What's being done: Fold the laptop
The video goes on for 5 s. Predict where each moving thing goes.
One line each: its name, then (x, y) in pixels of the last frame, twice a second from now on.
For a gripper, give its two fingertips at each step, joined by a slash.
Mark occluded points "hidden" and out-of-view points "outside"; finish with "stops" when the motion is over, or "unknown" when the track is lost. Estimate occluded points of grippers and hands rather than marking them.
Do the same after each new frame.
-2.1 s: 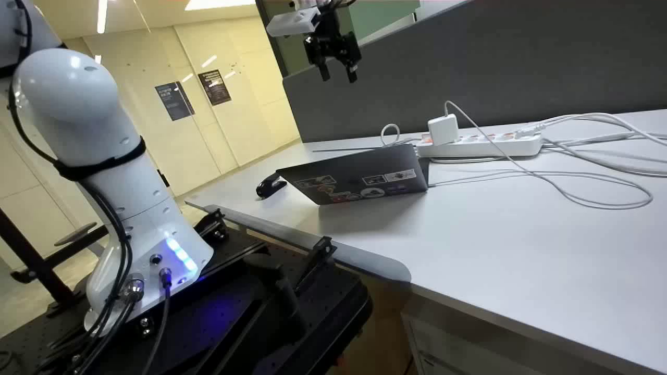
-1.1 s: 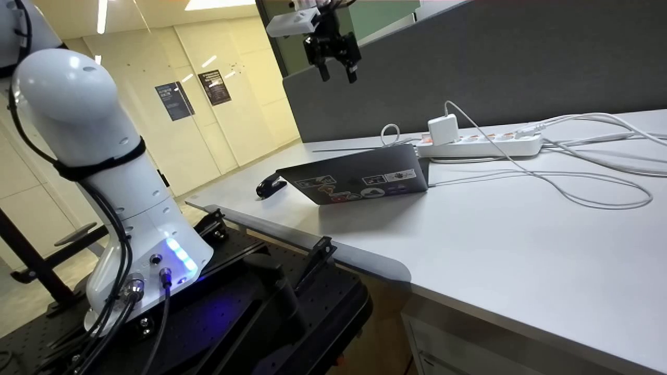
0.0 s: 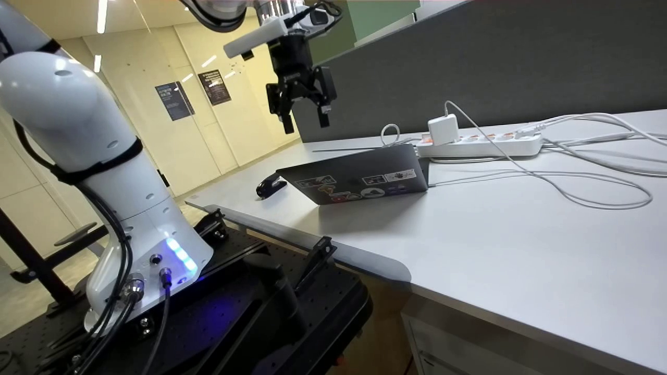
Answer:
gray laptop with stickers: (361, 176) (361, 176) (361, 176) (361, 176) (361, 174) (365, 168) (366, 162) (367, 158) stops
gripper: (326, 127)/(293, 133) (323, 132)/(289, 138) (328, 139)/(291, 148) (350, 151)/(313, 161) (364, 161)/(327, 172) (376, 148)/(340, 162) (373, 134)/(340, 148) (364, 130)/(332, 143) (364, 123)/(334, 137) (366, 123)/(335, 136) (372, 110)/(342, 123)

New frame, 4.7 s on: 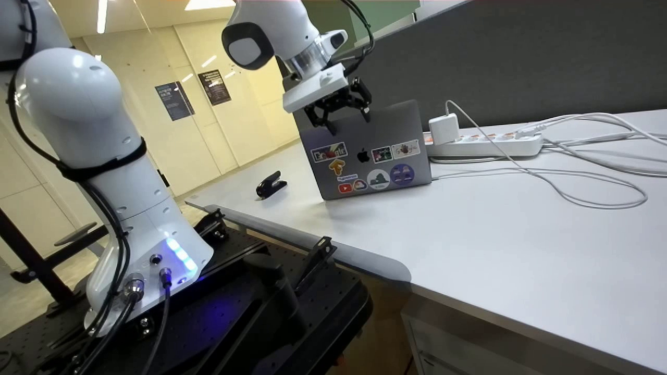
gray laptop with stickers: (368, 156) (370, 155) (373, 157) (375, 160) (376, 162) (376, 163) (377, 168) stops
gripper: (367, 120)/(337, 133) (375, 106)/(346, 120) (387, 115)/(359, 128) (391, 139)/(363, 149) (392, 136)/(365, 146) (393, 136)/(366, 145) (395, 148)/(368, 154) (399, 153)/(372, 157) (400, 150)/(373, 153) (401, 138)/(375, 143) (398, 134)/(373, 140)

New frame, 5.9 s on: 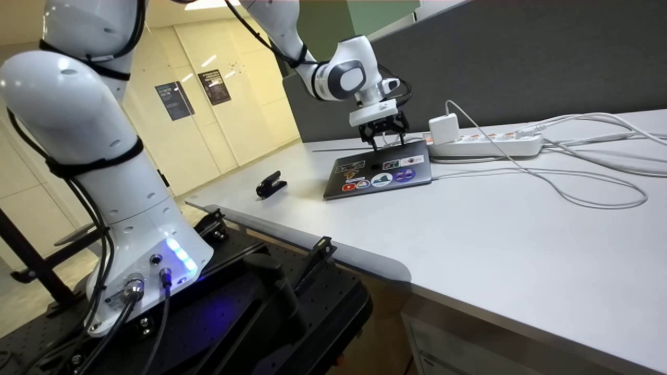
gray laptop with stickers: (378, 172) (378, 172) (378, 172) (378, 172) (378, 172) (374, 177) (368, 184) stops
gripper: (402, 142)/(377, 148) (402, 142)/(378, 148) (403, 141)/(378, 148) (404, 143)/(379, 150) (403, 144)/(379, 151) (402, 150)/(376, 156) (397, 157)/(370, 162) (392, 152)/(365, 158) (383, 149)/(356, 156) (380, 154)/(353, 161) (377, 164)/(350, 169)

